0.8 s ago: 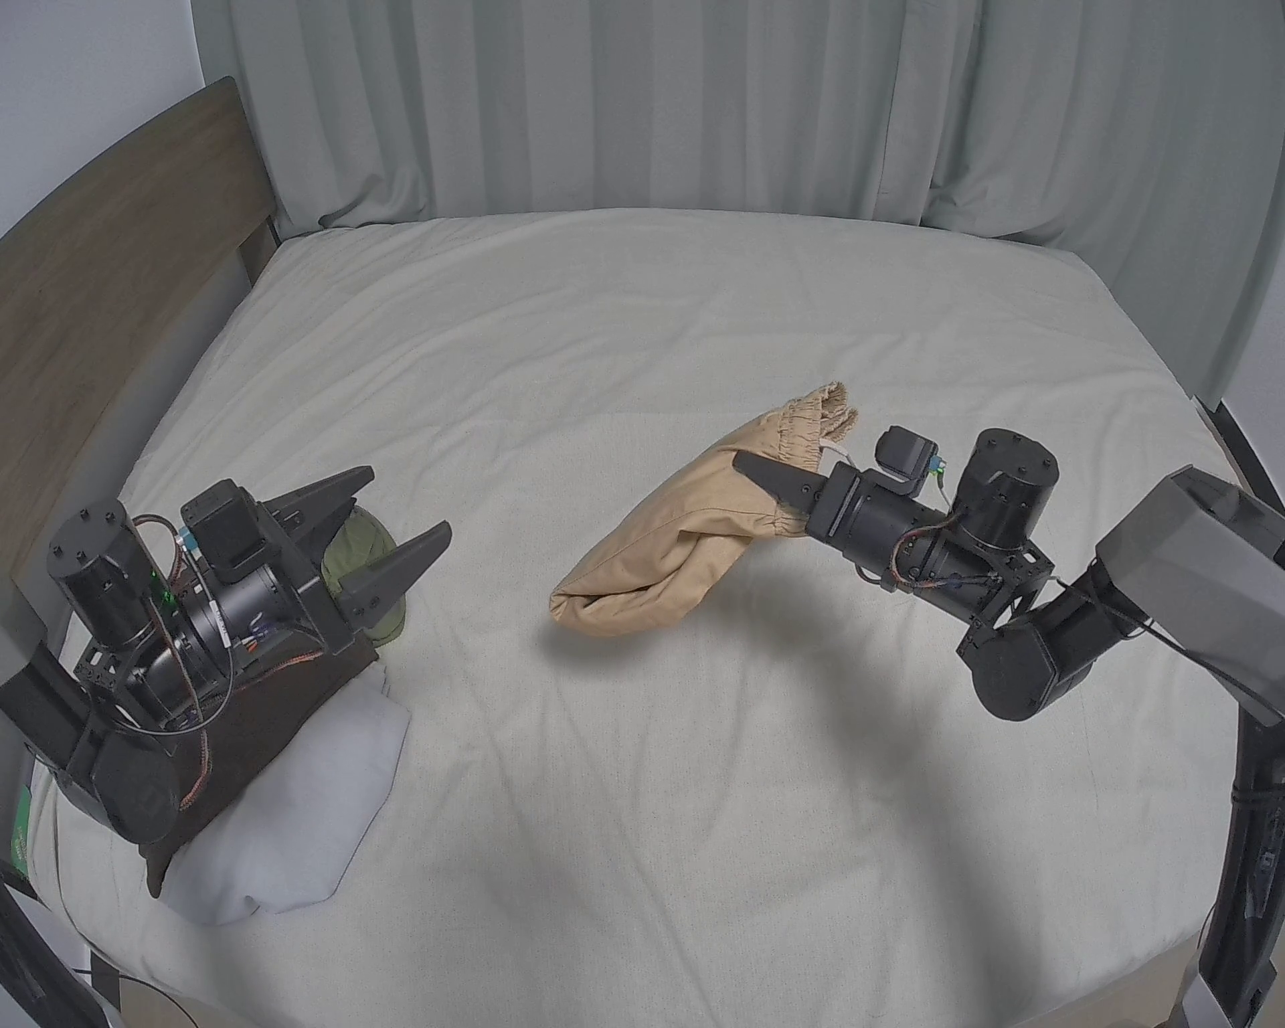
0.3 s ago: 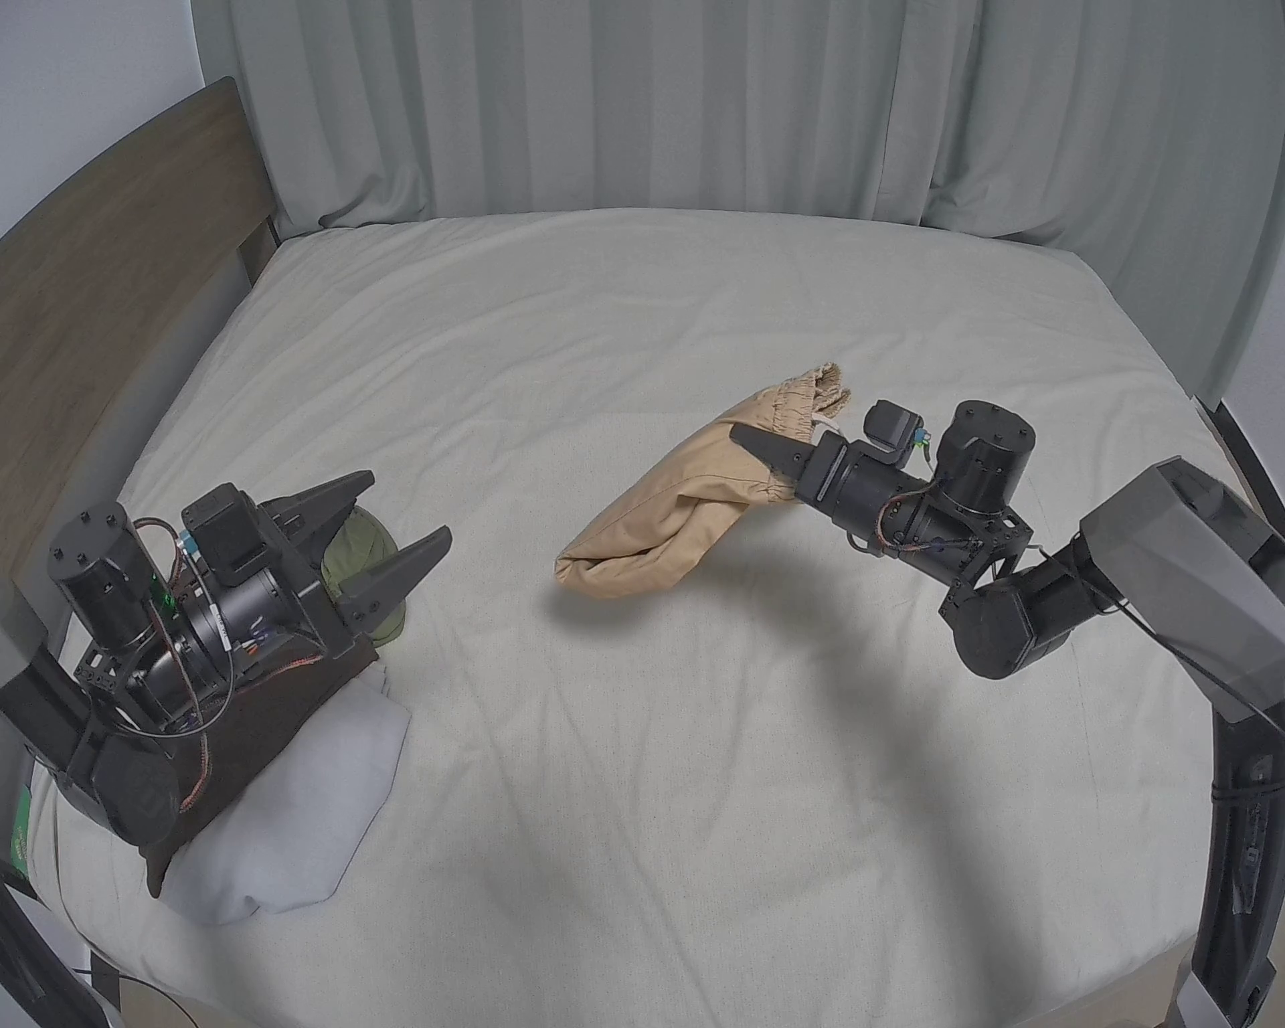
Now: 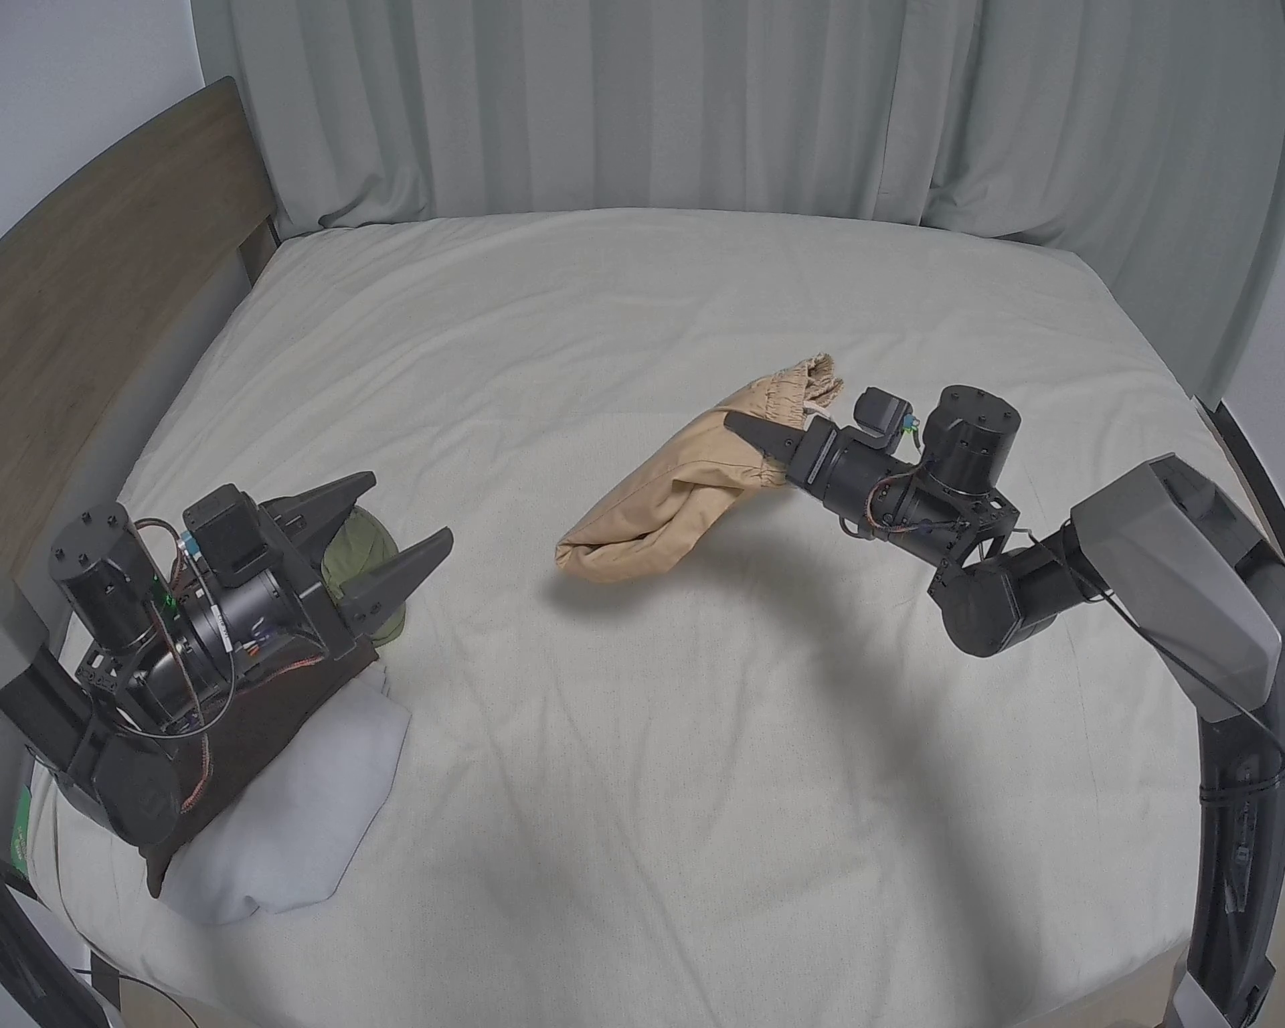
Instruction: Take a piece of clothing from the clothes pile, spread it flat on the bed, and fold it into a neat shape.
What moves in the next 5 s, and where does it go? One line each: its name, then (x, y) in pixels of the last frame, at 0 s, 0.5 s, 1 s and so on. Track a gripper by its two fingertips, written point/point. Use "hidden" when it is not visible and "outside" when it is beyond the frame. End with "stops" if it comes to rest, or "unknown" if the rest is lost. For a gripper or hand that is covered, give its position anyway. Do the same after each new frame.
tan shorts: (693, 472) (685, 452) (678, 484) (683, 530) (694, 555) (699, 565) (703, 574) stops
robot's left gripper: (374, 483)/(447, 539) (382, 492)/(455, 549) (380, 493)/(453, 550) (381, 492)/(454, 549) (381, 499)/(454, 557) (382, 503)/(455, 562) (382, 505)/(455, 564) (383, 505)/(456, 564) (383, 506)/(456, 565) (385, 509)/(458, 569) (394, 520)/(467, 583)
robot's right gripper: (732, 414)/(741, 421) (721, 392)/(731, 399) (711, 423)/(721, 430) (730, 500)/(740, 506) (756, 549)/(766, 555) (762, 590)/(771, 595) (755, 603)/(795, 621) (810, 602)/(850, 616) (753, 566)/(796, 576) (730, 593)/(774, 601) (733, 635)/(780, 634)

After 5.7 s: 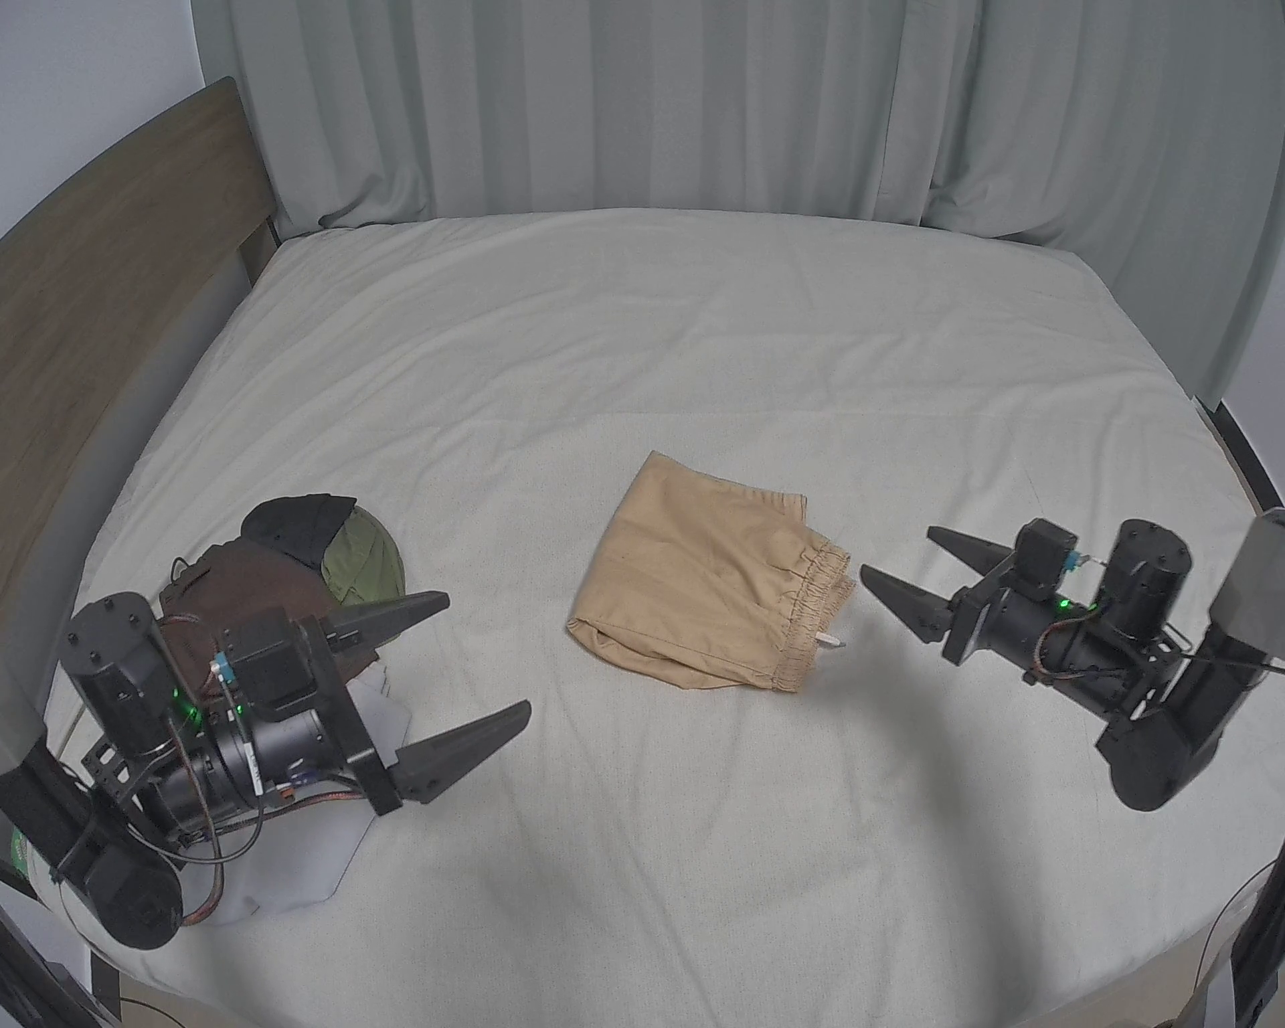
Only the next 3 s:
robot's left gripper: (447, 605)/(524, 710) (333, 617)/(416, 781) (192, 675)/(277, 842) (123, 841)/(220, 982) (72, 847)/(170, 928) (57, 861)/(147, 910) (57, 861)/(147, 911)
robot's right gripper: (865, 568)/(931, 530) (1054, 602)/(1108, 536) (1238, 725)/(1273, 609) (1237, 874)/outside (1231, 838)/outside (1206, 865)/(1276, 813) (1207, 865)/(1276, 813)

